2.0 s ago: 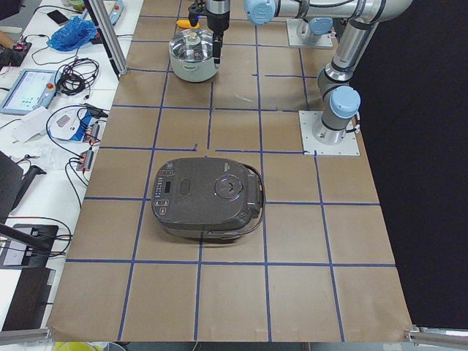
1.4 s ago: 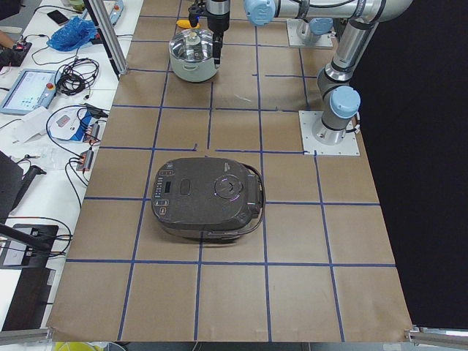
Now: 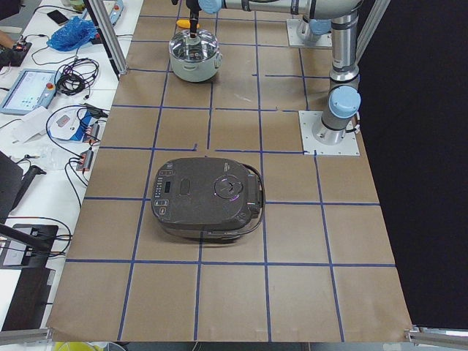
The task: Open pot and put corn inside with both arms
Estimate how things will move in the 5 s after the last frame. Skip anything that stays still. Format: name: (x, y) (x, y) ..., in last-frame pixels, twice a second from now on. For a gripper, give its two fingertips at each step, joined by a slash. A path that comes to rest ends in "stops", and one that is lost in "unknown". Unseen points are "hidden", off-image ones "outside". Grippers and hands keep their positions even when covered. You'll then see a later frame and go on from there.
glass pot lid: (194, 45) (194, 45) (194, 45) (194, 45) (189, 53) (181, 68) (173, 83) (178, 114) (180, 123) (180, 128) (180, 128)
right gripper: (193, 38)/(193, 32) (193, 39)/(193, 34) (193, 40)/(193, 36) (193, 42)/(193, 38) (188, 51)/(188, 47) (179, 65)/(179, 61) (170, 79)/(170, 75) (175, 112)/(176, 107) (174, 120)/(175, 115) (175, 120)/(176, 114) (186, 97)/(187, 91)

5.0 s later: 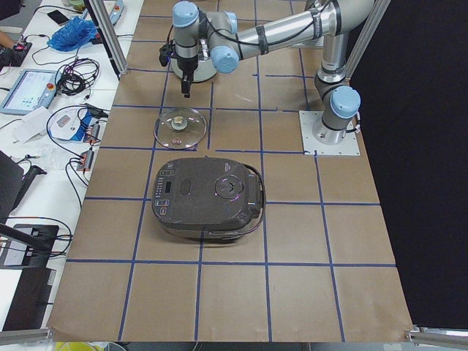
yellow corn cob: hidden hidden hidden (188, 24) (188, 24) (188, 24) (188, 24) (187, 25) (186, 25) (185, 27) (187, 40)
right gripper: (186, 97)/(187, 91) (196, 82)/(197, 76) (205, 67)/(206, 61) (209, 57)/(210, 51) (206, 54)/(207, 48) (204, 52)/(205, 47) (211, 55)/(212, 50) (213, 57)/(214, 51) stops
left gripper: outside outside outside outside outside outside (191, 29)/(191, 22) (191, 29)/(191, 23) (191, 29)/(191, 24) (191, 31)/(191, 26) (193, 38)/(193, 32)

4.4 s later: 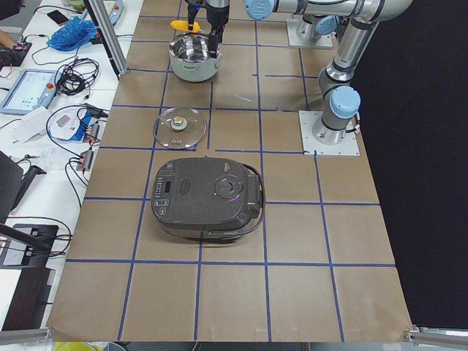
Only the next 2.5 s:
yellow corn cob: (185, 26) (187, 38) (189, 50) (190, 57) stops
left gripper: (191, 30)/(191, 25) (193, 37)/(193, 31) (195, 44)/(195, 38) (196, 48)/(197, 42) outside outside

